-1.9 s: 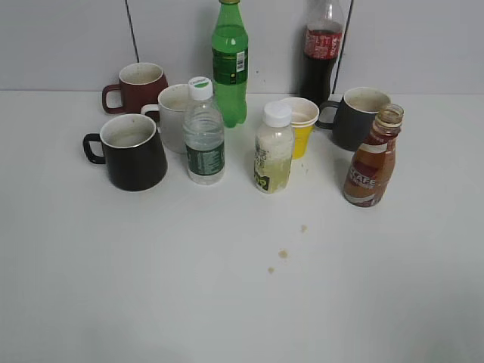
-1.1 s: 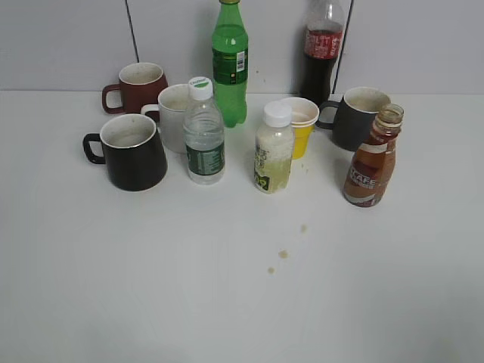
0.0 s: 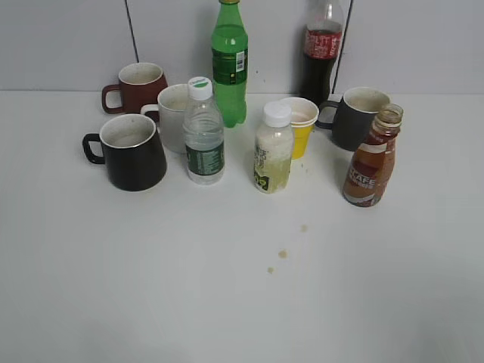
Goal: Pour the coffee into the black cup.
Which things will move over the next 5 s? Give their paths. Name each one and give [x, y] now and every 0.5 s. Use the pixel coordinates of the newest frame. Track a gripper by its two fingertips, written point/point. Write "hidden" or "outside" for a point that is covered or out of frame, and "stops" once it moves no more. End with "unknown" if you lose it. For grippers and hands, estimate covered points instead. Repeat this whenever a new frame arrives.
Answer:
black mug: [131, 152] [131, 152] [131, 152] [131, 152] [131, 152] [132, 150] [132, 150] [137, 148] [137, 149] [126, 159] [141, 175]
brown coffee bottle: [373, 159] [373, 159] [373, 159] [373, 159] [373, 159] [373, 159] [373, 159] [373, 159] [373, 159] [368, 154] [365, 151]
robot's left gripper: outside outside outside [17, 159]/[35, 161] [60, 153]/[80, 157] [73, 140]/[92, 144] [89, 135]/[107, 141] [111, 125]/[124, 130] [113, 127]/[116, 127] [89, 121]/[91, 122] [116, 142]/[118, 143]
robot's right gripper: outside outside outside [421, 97]/[472, 86] [409, 149]/[458, 137] [397, 172]/[443, 161] [397, 171]/[443, 160] [397, 172]/[443, 160] [365, 209]/[404, 195] [344, 185]/[380, 173] [333, 170]/[367, 160]

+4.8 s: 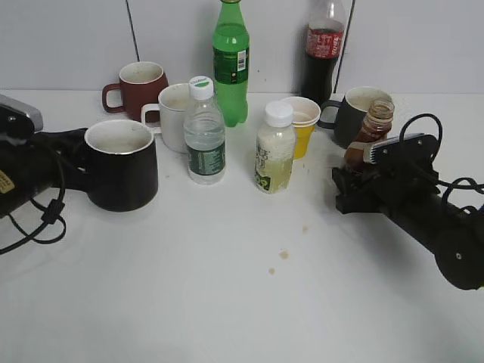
black mug: [119, 165] [173, 191] [208, 191] [238, 185] [246, 187] [249, 189] [249, 191] [249, 191] [249, 192] [249, 193] [212, 178]
brown coffee bottle: [365, 151] [365, 150] [343, 120] [317, 85] [307, 86] [301, 88] [298, 91] [297, 93] [297, 93] [297, 91] [318, 95]
robot's left gripper: [94, 135]/[97, 136] [156, 154]/[157, 155] [184, 151]/[186, 152] [219, 137]/[221, 139] [232, 138]/[234, 140] [235, 140]/[237, 142] [233, 142]/[235, 144] [233, 139]/[235, 141] [233, 139]/[235, 141] [233, 140]/[235, 142] [229, 136]/[231, 138]
robot's right gripper: [336, 174]/[371, 164] [335, 170]/[364, 162] [317, 126]/[346, 102] [288, 96]/[309, 58] [285, 87]/[300, 47] [286, 88]/[297, 48] [287, 87]/[295, 49] [288, 87]/[293, 50] [289, 87]/[293, 50] [289, 85]/[293, 48] [286, 84]/[302, 44]

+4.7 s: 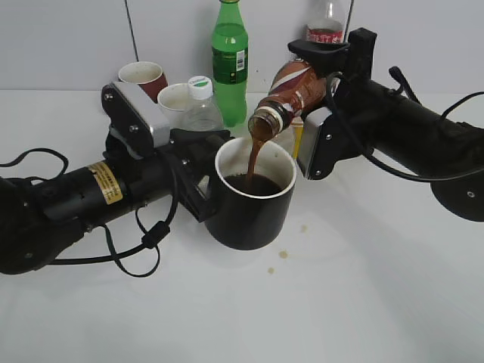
black mug: [249, 193] [191, 169] [132, 146] [108, 137] [122, 147] [131, 156] [135, 159] stops
brown coffee bottle: [297, 90] [330, 98] [362, 106] [378, 127] [376, 150] [376, 149] [368, 153] [361, 155] stops
robot's left gripper: [233, 140]/[235, 142] [216, 127]/[218, 129] [101, 111]/[104, 112] [62, 125]/[65, 125] [92, 135]/[94, 135] [95, 143]/[104, 144] [79, 157]/[96, 158] [44, 155]/[63, 156] [9, 137]/[30, 136] outside outside
robot's right gripper: [288, 85]/[294, 47] [298, 74]/[323, 37] [338, 87]/[373, 75] [344, 153]/[377, 148] [345, 168]/[377, 163] [346, 167]/[378, 163] [340, 159]/[371, 155] [333, 184]/[370, 177] [353, 201]/[395, 195] [442, 212]/outside outside

